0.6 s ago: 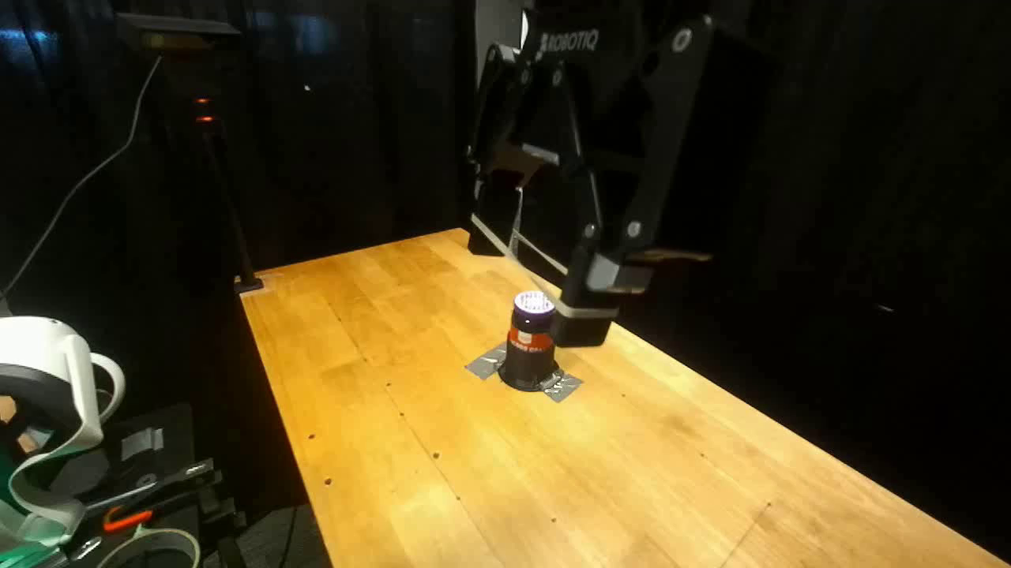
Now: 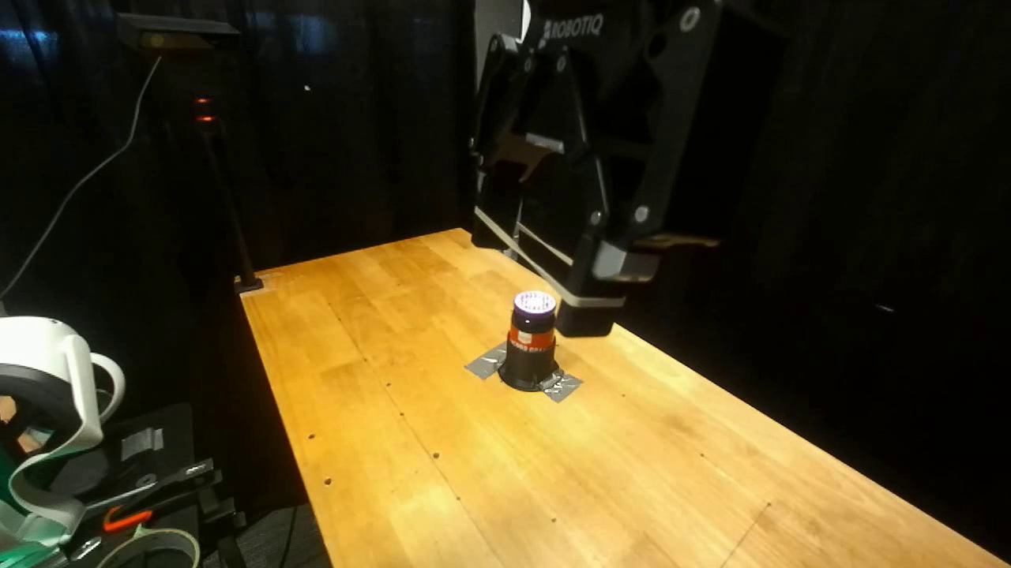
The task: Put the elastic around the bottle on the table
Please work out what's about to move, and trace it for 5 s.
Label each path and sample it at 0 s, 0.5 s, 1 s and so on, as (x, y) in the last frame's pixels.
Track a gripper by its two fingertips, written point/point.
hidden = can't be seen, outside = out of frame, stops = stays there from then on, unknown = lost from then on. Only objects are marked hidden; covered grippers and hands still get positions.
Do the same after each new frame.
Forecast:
beige elastic band: (548, 263) (562, 263) (575, 262) (579, 271) (561, 289) (545, 294) (540, 304) (535, 312) (524, 319) (521, 329) (528, 338)
gripper: (581, 341)/(493, 257) (566, 278)/(499, 240) (594, 263)/(550, 239) (603, 299)/(565, 273) (578, 312)/(543, 283) (562, 315)/(528, 287) (560, 324)/(526, 296) (550, 336)/(516, 307) (539, 343)/(504, 313) (534, 364)/(499, 332) (522, 373)/(506, 358)

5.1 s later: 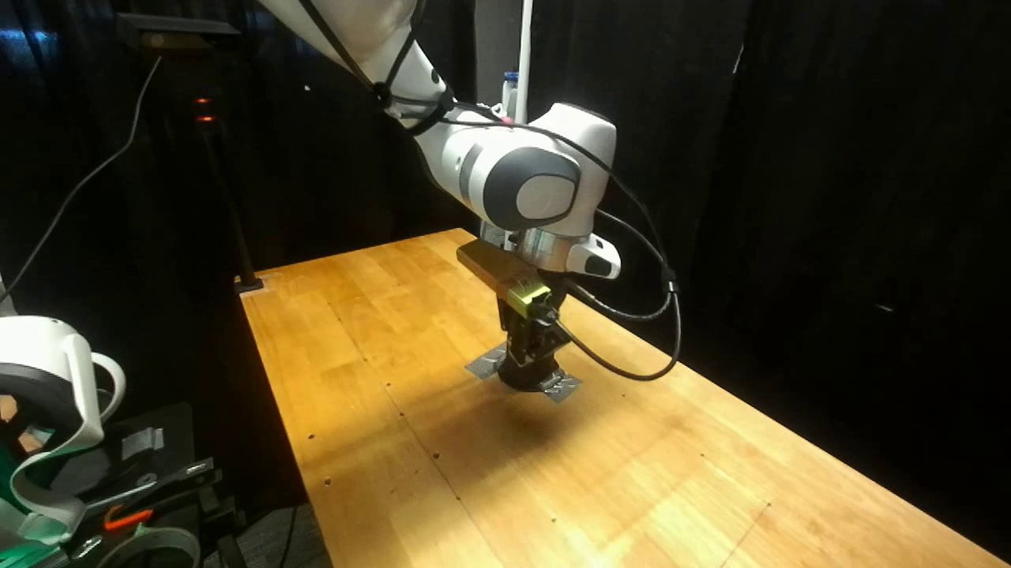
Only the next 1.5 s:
gripper: (522, 372)/(513, 362) (529, 350)/(526, 346) (520, 318)/(517, 315) (520, 328)/(517, 325)

